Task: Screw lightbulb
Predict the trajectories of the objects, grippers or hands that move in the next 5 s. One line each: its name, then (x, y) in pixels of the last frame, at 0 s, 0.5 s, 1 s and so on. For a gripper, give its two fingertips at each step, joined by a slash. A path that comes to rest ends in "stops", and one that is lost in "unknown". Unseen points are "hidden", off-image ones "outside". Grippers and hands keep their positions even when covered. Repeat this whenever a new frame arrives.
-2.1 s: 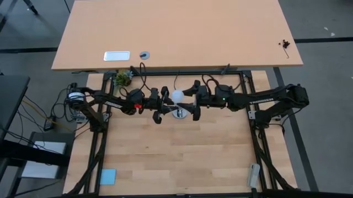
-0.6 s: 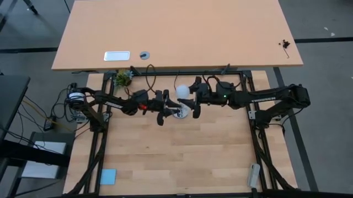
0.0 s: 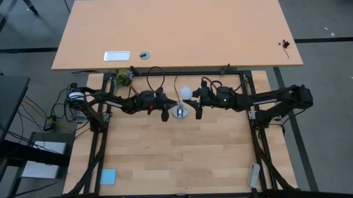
white light bulb: (186, 95) (182, 100) (180, 100) stops
robot's left gripper: (177, 102)/(178, 104) (172, 103)/(172, 103) (173, 103)/(173, 103) (173, 102)/(173, 102) (173, 96)/(173, 96) stops
robot's right gripper: (183, 100)/(184, 94) (178, 104)/(179, 99) (177, 104)/(179, 99) (175, 104)/(178, 100) (176, 105)/(178, 100) (175, 105)/(178, 99) (174, 107)/(178, 100) (175, 105)/(179, 98) stops

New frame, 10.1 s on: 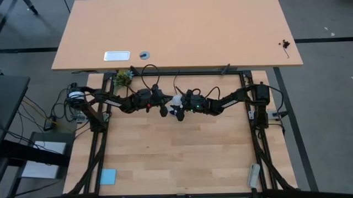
robot's left gripper: (174, 97)/(174, 97) (174, 97)/(174, 97) (174, 96)/(174, 96) (174, 95)/(174, 95) (169, 98)/(169, 98) (171, 101)/(171, 101) (175, 105)/(175, 105) (176, 108)/(176, 108) stops
robot's right gripper: (170, 105)/(174, 99) (170, 106)/(174, 98) (172, 105)/(176, 96) (175, 106)/(179, 95) (176, 101)/(178, 95) (177, 96)/(178, 95) (181, 97)/(181, 95) (182, 101)/(184, 96) (180, 104)/(183, 95) (178, 104)/(180, 95) (178, 104)/(180, 95)

